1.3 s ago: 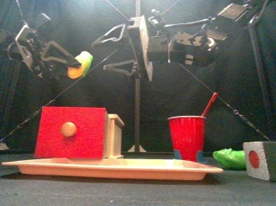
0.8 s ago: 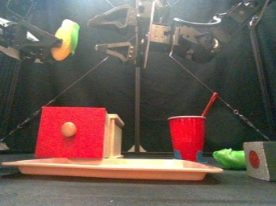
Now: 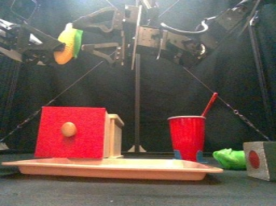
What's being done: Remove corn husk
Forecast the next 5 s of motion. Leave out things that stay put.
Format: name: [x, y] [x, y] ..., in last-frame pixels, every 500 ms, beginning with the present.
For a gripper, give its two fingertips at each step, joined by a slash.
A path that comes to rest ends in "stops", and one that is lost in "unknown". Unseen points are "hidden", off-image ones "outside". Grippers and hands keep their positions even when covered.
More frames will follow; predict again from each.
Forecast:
yellow toy corn cob: [66, 44] [66, 44] [66, 44] [66, 45] [63, 43] [57, 36] [58, 38] [59, 40] [60, 41] [61, 42] [62, 44]
green corn husk: [77, 42] [77, 42] [77, 42] [76, 43] [73, 40] [67, 32] [68, 35] [70, 37] [71, 40] [74, 41] [76, 43]
left gripper: [65, 45]/[63, 50] [65, 45]/[63, 50] [65, 44]/[63, 49] [65, 46]/[62, 51] [63, 45]/[60, 50] [55, 39]/[54, 45] [56, 41]/[55, 46] [57, 42]/[56, 47] [58, 43]/[56, 49] [59, 44]/[57, 50] [59, 46]/[57, 51]
right gripper: [72, 24]/[82, 47] [71, 25]/[80, 47] [69, 25]/[79, 47] [74, 32]/[77, 41] [75, 36]/[77, 42] [73, 36]/[79, 50] [68, 32]/[75, 47] [63, 27]/[71, 44] [61, 26]/[70, 41] [64, 29]/[71, 41] [66, 32]/[72, 40]

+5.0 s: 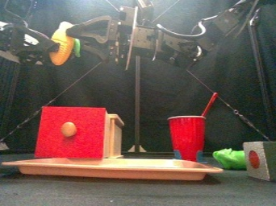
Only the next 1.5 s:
green corn husk: [76, 43] [78, 45] [80, 46] [85, 46]
right gripper: [66, 32]/[72, 40] [69, 33]/[75, 42] [71, 34]/[77, 42] [75, 35]/[81, 43]

